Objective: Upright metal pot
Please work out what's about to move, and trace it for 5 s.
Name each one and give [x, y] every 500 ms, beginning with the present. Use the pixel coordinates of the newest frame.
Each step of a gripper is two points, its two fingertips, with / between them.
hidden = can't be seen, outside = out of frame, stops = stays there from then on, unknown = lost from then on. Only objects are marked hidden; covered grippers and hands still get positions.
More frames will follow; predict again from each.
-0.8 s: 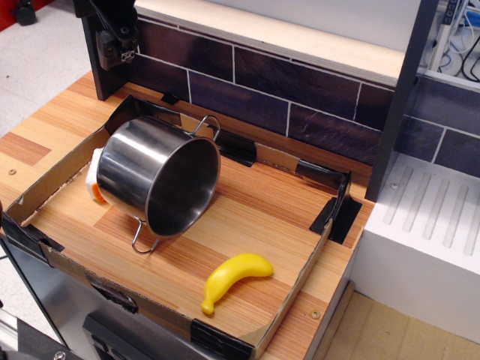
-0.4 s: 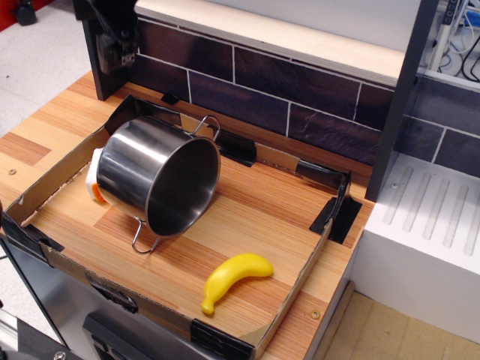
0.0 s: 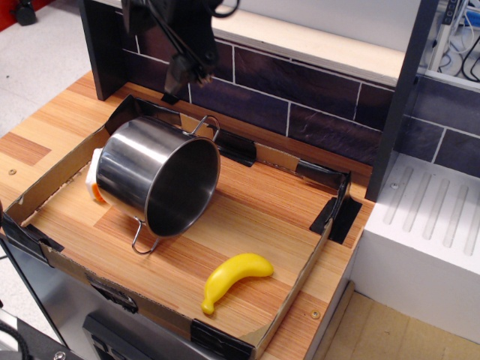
metal pot: [158, 177] [158, 177] [158, 177] [158, 177] [157, 180] [157, 185] [173, 178] [205, 171] [221, 159] [216, 158] [206, 163]
black robot gripper: [131, 33]/[169, 92] [149, 68]/[188, 123] [167, 103]/[207, 155] [162, 118]/[201, 168] [153, 123]/[187, 166] [162, 131]/[188, 160] [172, 126]/[196, 151] [183, 125]/[208, 140] [177, 118]/[207, 133] [154, 115]/[195, 138] [145, 89]/[198, 118]

